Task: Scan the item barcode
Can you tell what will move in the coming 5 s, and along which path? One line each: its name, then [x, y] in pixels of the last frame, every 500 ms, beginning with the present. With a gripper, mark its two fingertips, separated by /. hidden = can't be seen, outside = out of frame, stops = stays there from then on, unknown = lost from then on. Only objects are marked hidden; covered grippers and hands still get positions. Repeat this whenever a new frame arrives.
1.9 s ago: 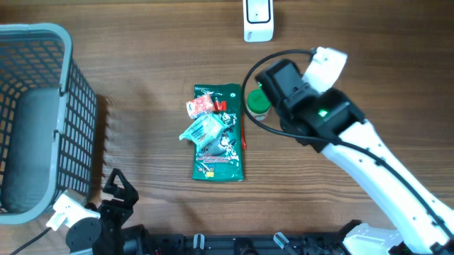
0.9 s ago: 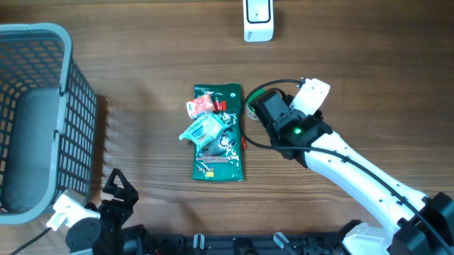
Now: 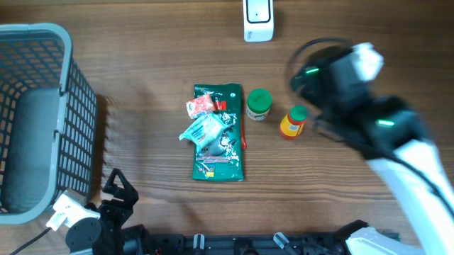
yellow and red sauce bottle with green cap: [293, 122] [293, 122] [293, 122] [293, 122] [290, 124] [286, 127] [282, 127] [279, 127] [282, 133] [289, 137] [309, 118]
robot's right gripper: [307, 69]/[340, 94] [338, 98]/[343, 105] [308, 97]/[330, 123] [294, 97]/[313, 125] [270, 121]/[290, 143] [269, 114]/[294, 137] [265, 125]/[288, 146] [264, 122]/[283, 140] [267, 127]/[281, 139] [274, 135]/[289, 148] [305, 105]/[317, 124]

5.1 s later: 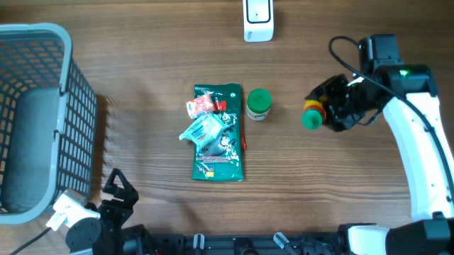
yellow and red sauce bottle with green cap: [314, 113] [291, 68] [273, 30] [260, 11] [308, 18] [394, 36] [430, 81] [443, 99] stops
robot's right gripper: [309, 98]/[320, 118] [299, 48]/[308, 69] [284, 9]/[291, 27] outside outside/[283, 12] [429, 27]/[430, 48] outside outside [303, 53]/[324, 84] [248, 78]/[275, 100] [246, 96]/[272, 111]

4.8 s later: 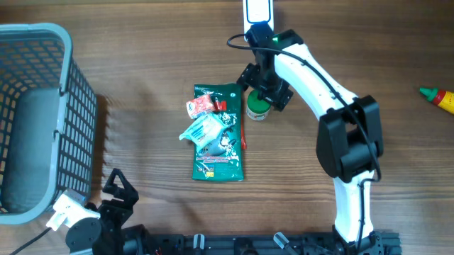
small jar with green lid: [259, 104] [257, 107] [264, 114] [271, 127] [281, 168] [274, 169] [271, 167] [269, 164] [266, 161] [263, 159] [261, 154]
robot's right gripper: [246, 91]/[274, 108] [247, 103]/[266, 114] [251, 113]/[270, 121] [256, 128]/[276, 134] [265, 171]/[287, 174] [257, 163]/[277, 171] [256, 163]/[276, 171] [254, 159]/[274, 167] [250, 155]/[269, 163] [249, 154]/[267, 162] [246, 148]/[264, 156]

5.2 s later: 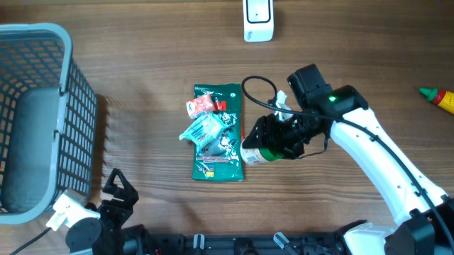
small jar with green lid: [260, 152] [260, 152] [260, 152] [260, 152] [259, 151] [261, 146] [265, 139] [279, 93] hidden hidden hidden
robot's right gripper: [245, 145]/[263, 154] [245, 145]/[262, 155] [245, 146]/[263, 156] [245, 146]/[263, 156] [244, 143]/[261, 152] [244, 143]/[261, 152] [250, 135]/[269, 143] [268, 81]/[288, 89] [258, 17]/[279, 22] outside outside

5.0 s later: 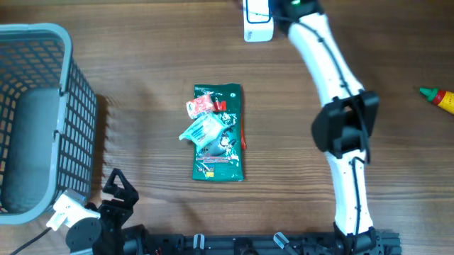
small jar with green lid: hidden [431, 43] [436, 72] stops
small red and white packet: [200, 106] [200, 106] [200, 106] [200, 106] [200, 106] [200, 106] [201, 107] [205, 109] [245, 115] [260, 153] [261, 166]
green 3M gloves pack: [218, 132] [218, 132] [218, 132] [218, 132] [218, 132] [218, 132] [218, 133] [221, 135] [232, 145] stops
light teal wipes packet: [204, 130] [204, 130] [204, 130] [204, 130] [204, 130] [204, 130] [205, 131] [207, 133] [218, 139] stops
robot's right gripper: outside [431, 34]/[445, 53] [432, 64]/[437, 83] [444, 55]/[451, 86] [420, 12]/[433, 50] [236, 64]/[261, 75] [201, 100]/[218, 108] [208, 107]/[209, 107] [261, 116]/[263, 117] [264, 141]/[266, 142] [268, 163]/[270, 164]

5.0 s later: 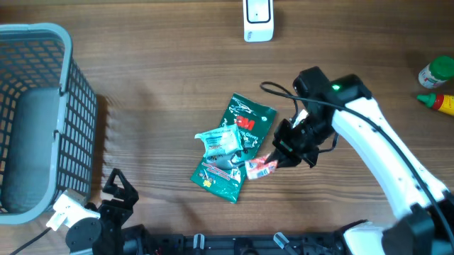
small red and white packet: [261, 166] [317, 114] [282, 34] [263, 4] [259, 3] hidden [414, 85] [411, 96] [413, 103] stops
robot's right gripper: [268, 163]/[270, 164] [332, 112]/[333, 113] [309, 24]/[310, 25] [265, 5]/[267, 5] outside outside [431, 54]/[433, 56] [419, 92]/[422, 97] [425, 18]/[444, 52] [224, 105]/[251, 109] [191, 138]/[212, 131]

